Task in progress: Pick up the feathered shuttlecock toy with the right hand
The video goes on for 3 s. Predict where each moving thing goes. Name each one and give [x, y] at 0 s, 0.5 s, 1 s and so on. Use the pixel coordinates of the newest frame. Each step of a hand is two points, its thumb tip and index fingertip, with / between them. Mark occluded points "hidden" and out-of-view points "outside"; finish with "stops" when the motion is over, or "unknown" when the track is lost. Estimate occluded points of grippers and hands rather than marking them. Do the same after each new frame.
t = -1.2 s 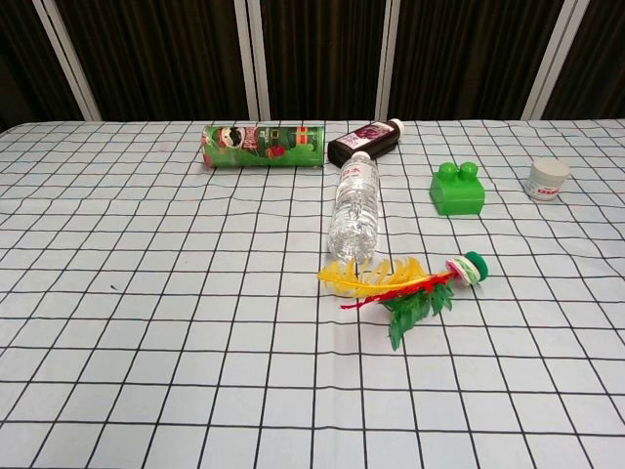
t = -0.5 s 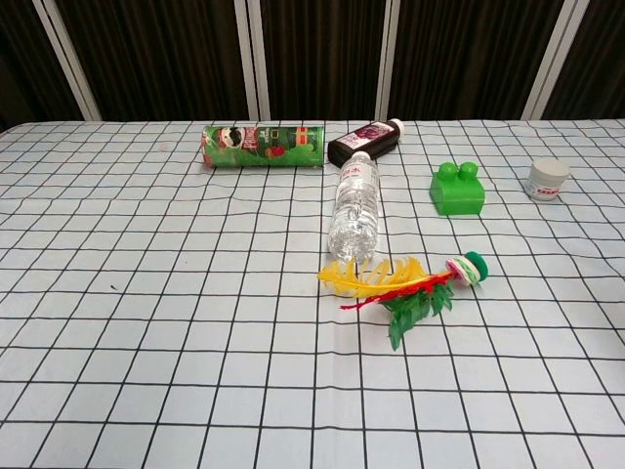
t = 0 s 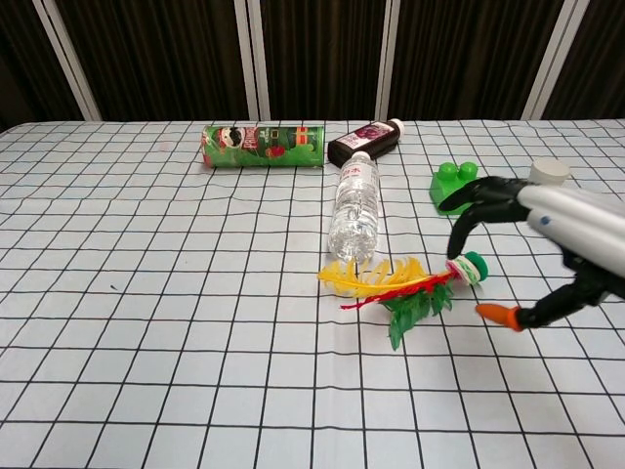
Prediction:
feathered shuttlecock toy: [408, 287] [408, 287] [408, 287] [408, 287] [411, 285] [435, 250] [498, 209]
right robot hand: [477, 309]/[452, 257] [399, 320]/[385, 280] [369, 305]/[364, 286] [360, 306]/[356, 297] [367, 291]/[365, 287] [422, 227]/[421, 215] [530, 153]/[518, 131]

